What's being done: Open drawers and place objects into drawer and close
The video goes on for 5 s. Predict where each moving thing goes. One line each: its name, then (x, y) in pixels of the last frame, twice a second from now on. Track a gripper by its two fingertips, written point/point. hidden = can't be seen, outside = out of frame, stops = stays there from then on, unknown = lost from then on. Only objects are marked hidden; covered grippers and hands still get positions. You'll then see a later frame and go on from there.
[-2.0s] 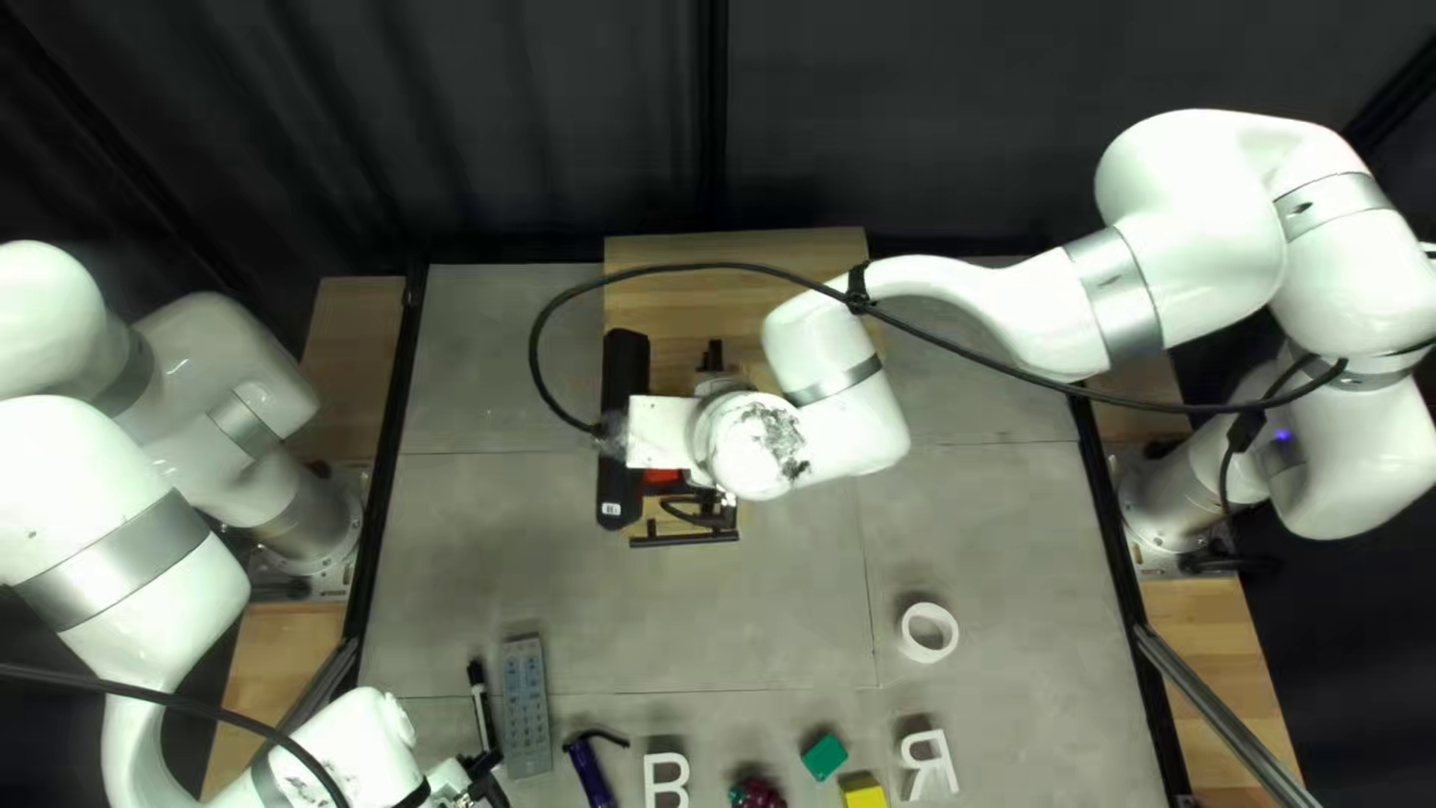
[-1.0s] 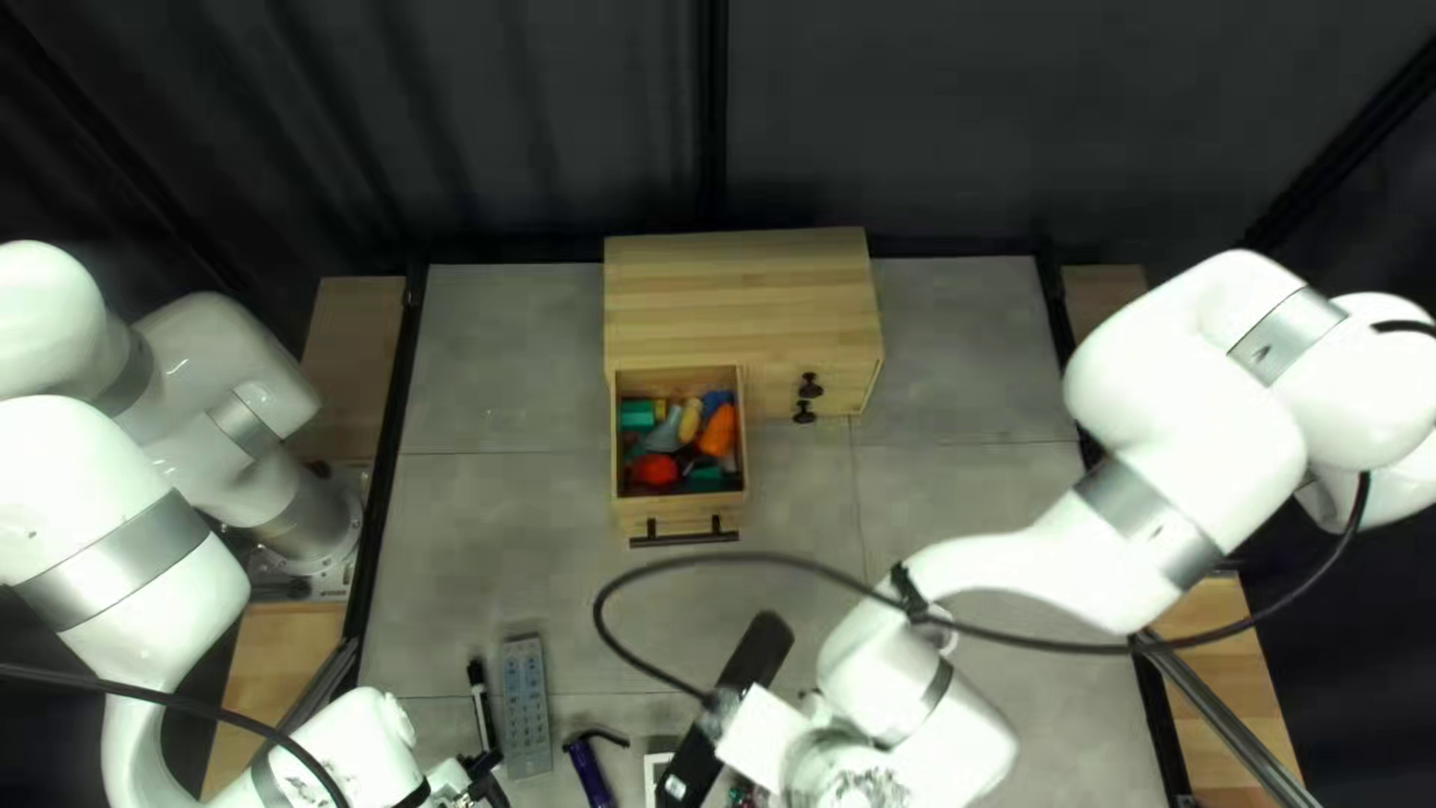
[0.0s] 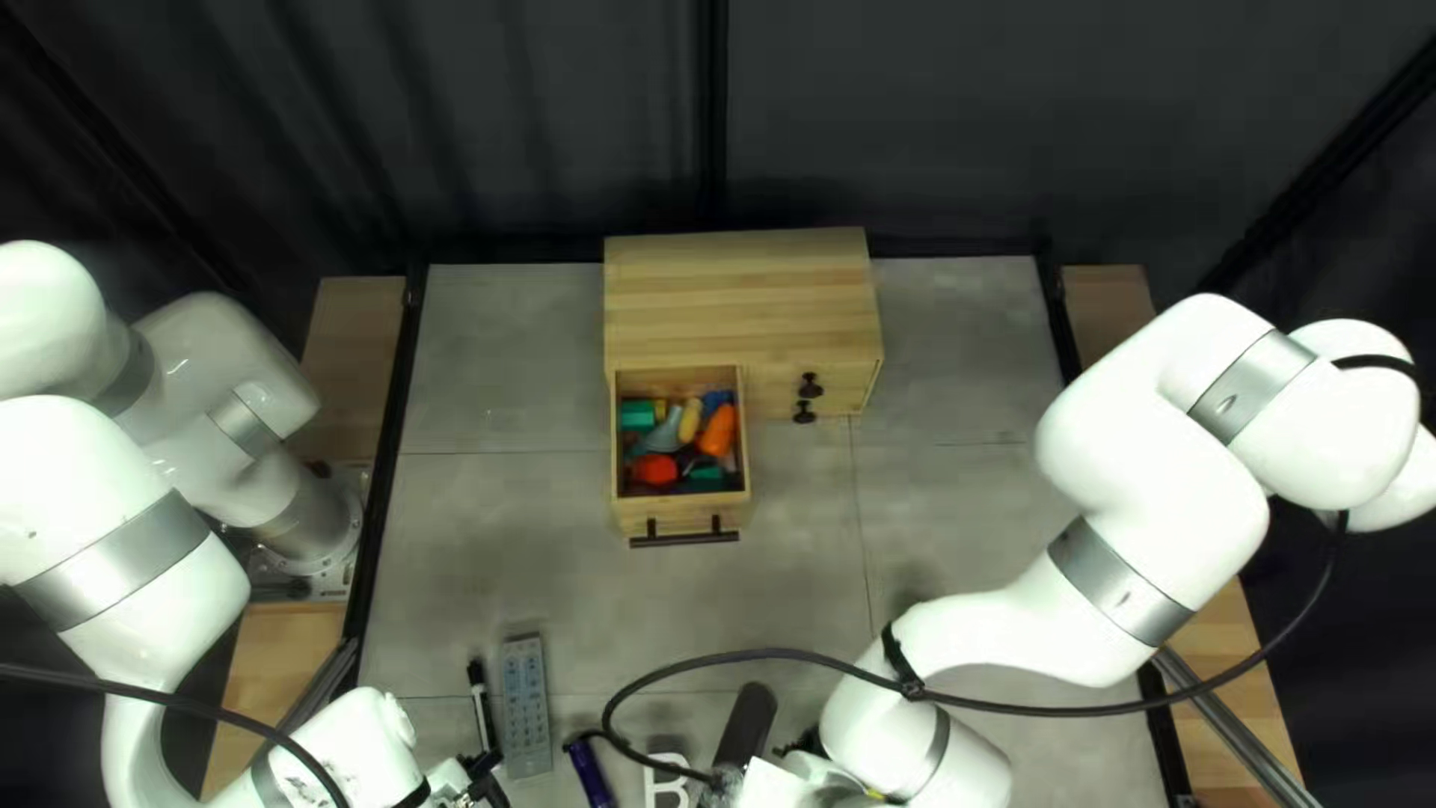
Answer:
right gripper: (781, 761)/(749, 806) (776, 763)/(749, 806) (770, 774)/(754, 806) (771, 771)/(757, 806) (788, 763)/(772, 803) (867, 628)/(852, 671) (798, 470)/(784, 514) (736, 409)/(719, 473) (790, 473)/(765, 559) (874, 654)/(831, 732) (863, 722)/(816, 790)

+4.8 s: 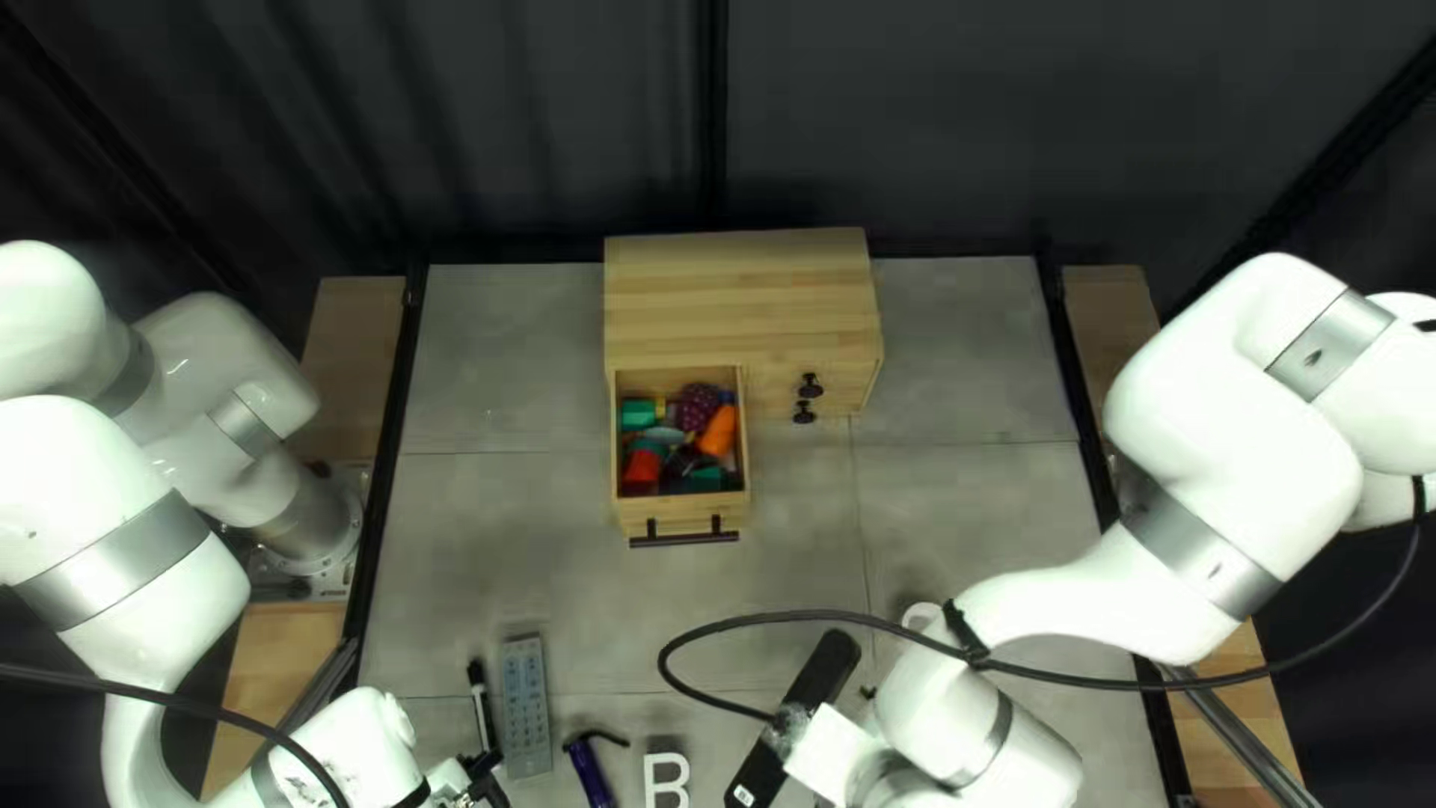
right gripper: (866, 720)/(817, 792) (856, 726)/(815, 786) (847, 732)/(813, 779) (837, 714)/(810, 752) (826, 604)/(800, 641) (797, 488)/(771, 523) (747, 406)/(708, 450) (794, 456)/(742, 530) (865, 623)/(876, 710) (867, 706)/(896, 791) (861, 733)/(887, 804)

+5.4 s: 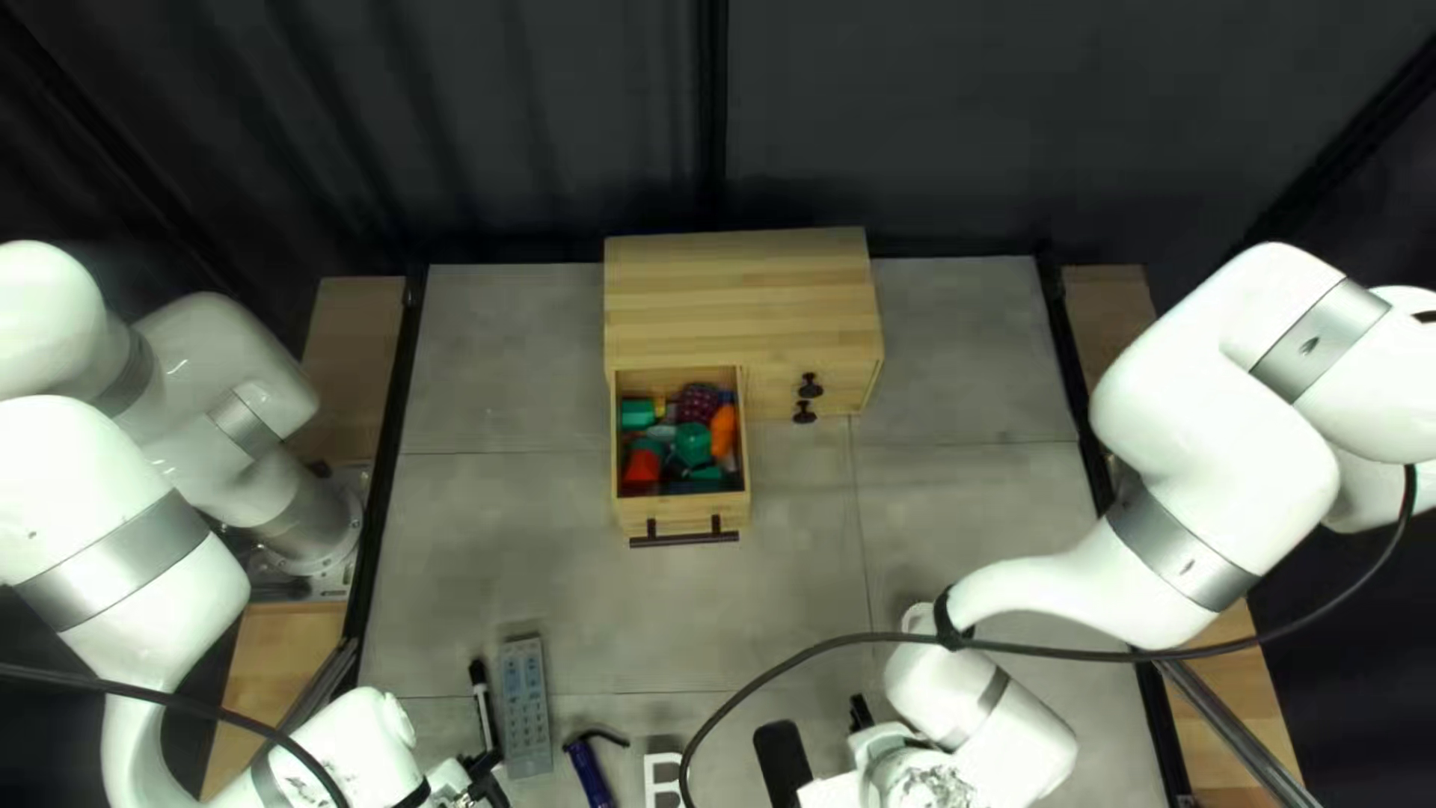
right gripper: (857, 747)/(882, 806) (857, 773)/(873, 806) (855, 766)/(869, 799) (848, 739)/(860, 782) (786, 602)/(792, 644) (717, 477)/(719, 519) (706, 418)/(707, 488) (780, 472)/(793, 559) (891, 585)/(926, 668) (954, 649)/(1001, 729) outside

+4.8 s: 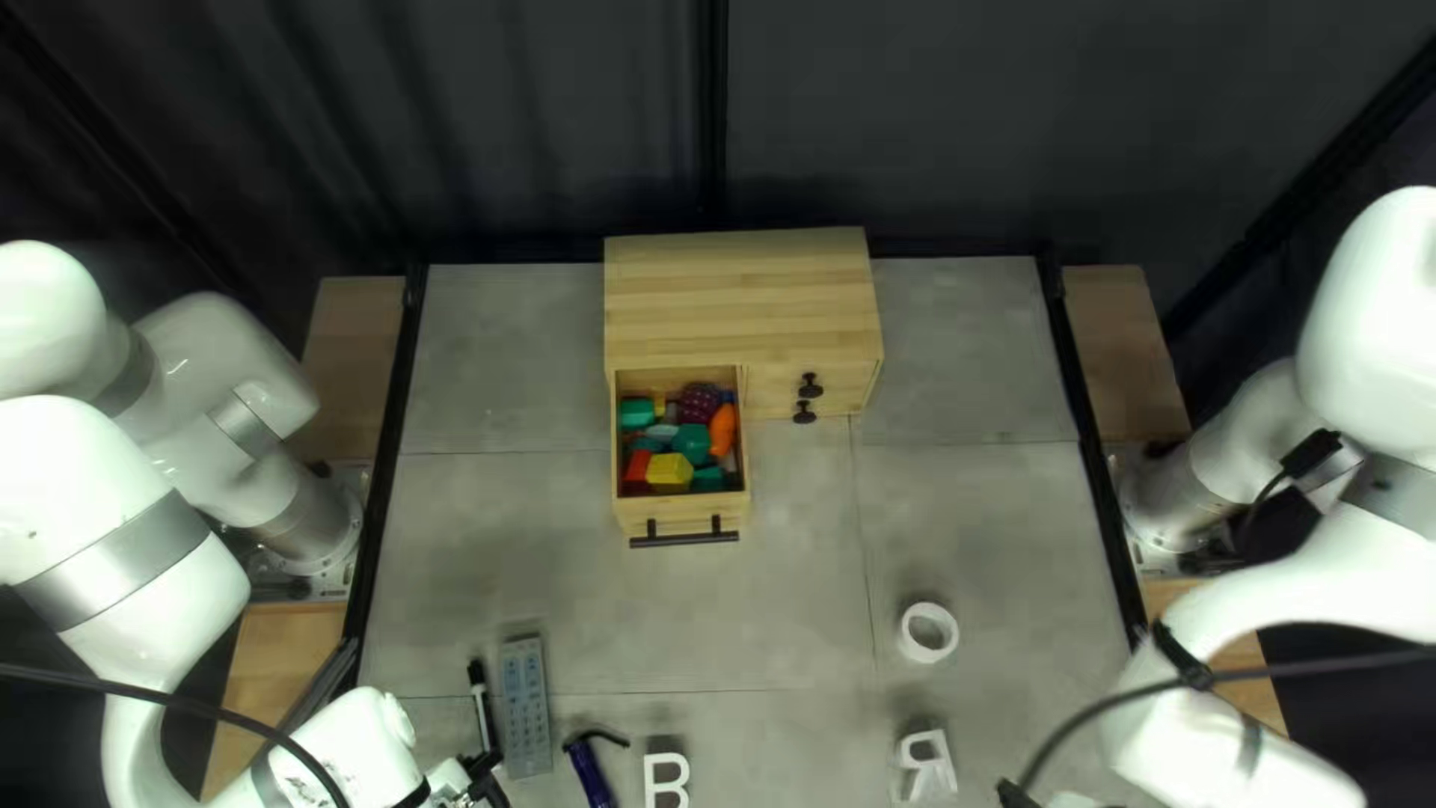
left gripper: outside outside outside outside (467, 640)/(552, 590) (476, 632)/(568, 608) (543, 591)/(638, 594) (576, 575)/(670, 581) (600, 565)/(692, 570) (614, 563)/(706, 568) (626, 563)/(718, 568)

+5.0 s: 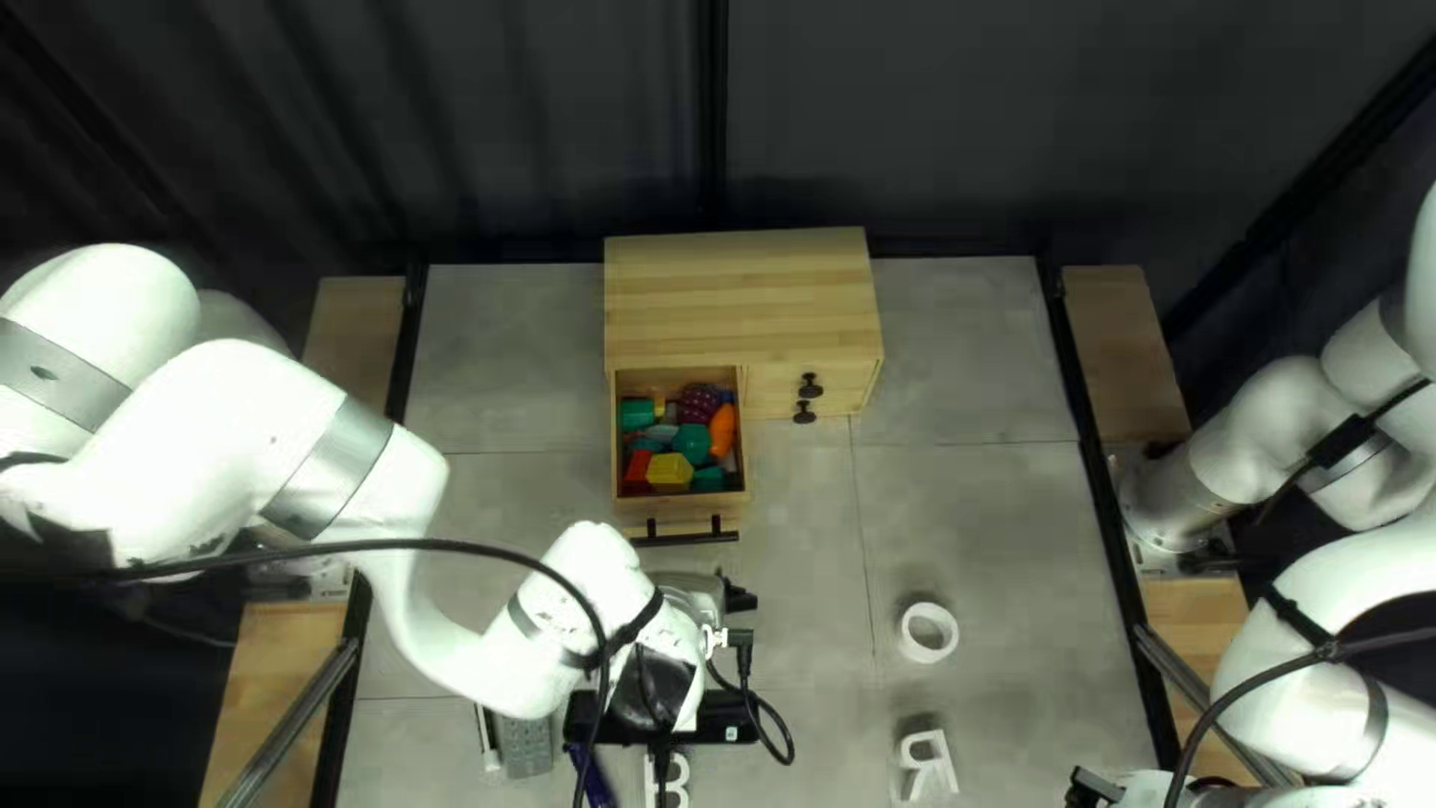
left gripper: (626, 563)/(718, 568) (635, 540)/(729, 542) (628, 525)/(722, 525) (628, 526)/(723, 526) (634, 539)/(728, 539) (633, 538)/(727, 538) (633, 525)/(727, 525) (635, 520)/(729, 520) (635, 513)/(729, 511) stops

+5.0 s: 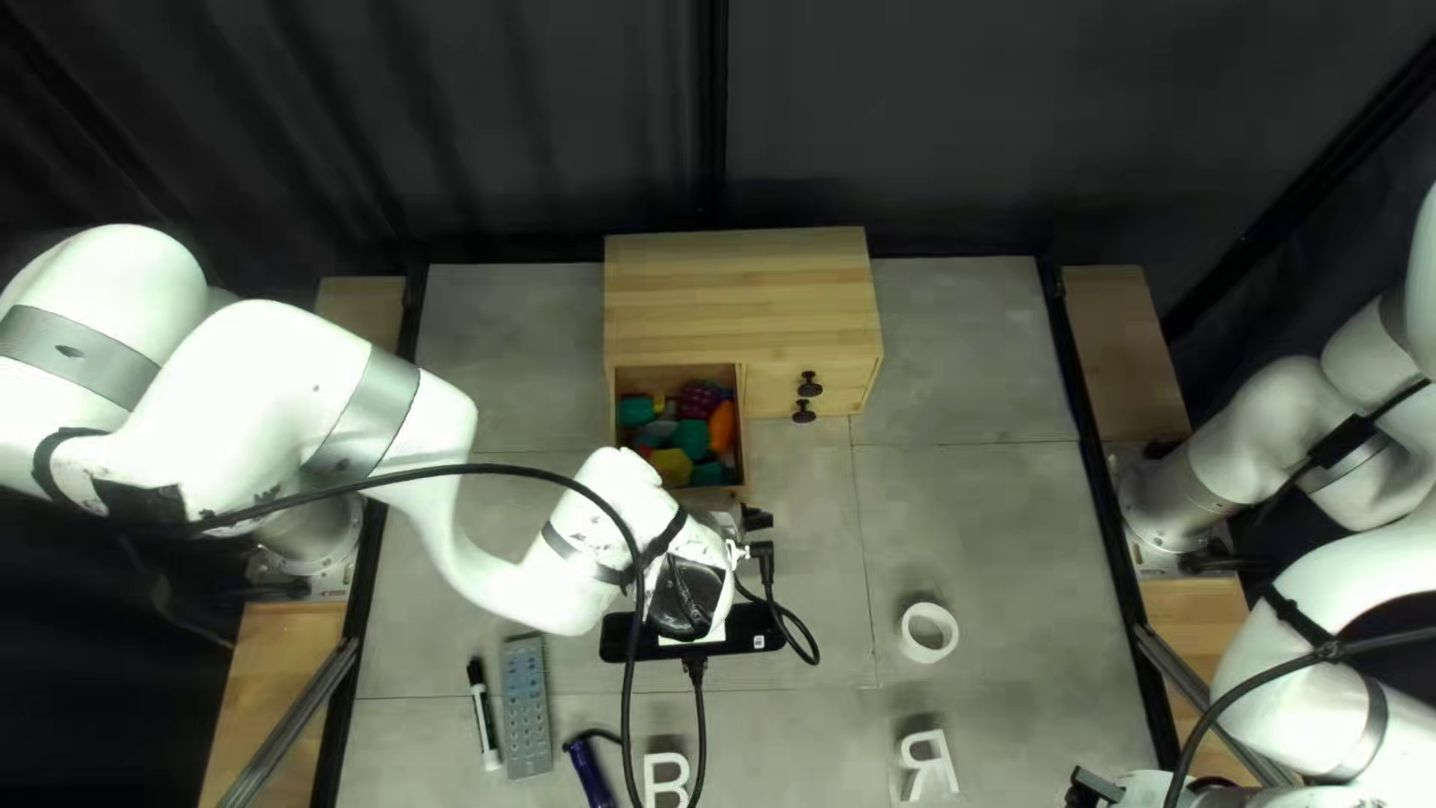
purple toy grapes: (698, 399) (696, 395) (696, 388) (696, 383) (695, 377) (694, 370) (693, 363) (693, 358) hidden hidden hidden
green block: (691, 438) (691, 433) (691, 426) (691, 419) (691, 413) (691, 406) (691, 398) (691, 392) (691, 387) (691, 376) (691, 365)
yellow block: (669, 467) (669, 460) (669, 453) (669, 448) (668, 442) (667, 434) (667, 426) (666, 419) (666, 414) (666, 402) (666, 390)
wooden drawer with black handle: (680, 447) (680, 440) (678, 433) (678, 428) (678, 423) (678, 416) (678, 410) (678, 405) (678, 400) (678, 392) (678, 383)
left gripper: (642, 505)/(736, 503) (644, 499)/(738, 496) (639, 489)/(734, 487) (636, 482)/(731, 479) (632, 476)/(726, 474) (630, 466)/(725, 464) (629, 457)/(723, 455) (628, 450)/(722, 448) (628, 443)/(722, 441) (628, 430)/(722, 428) (628, 417)/(722, 414)

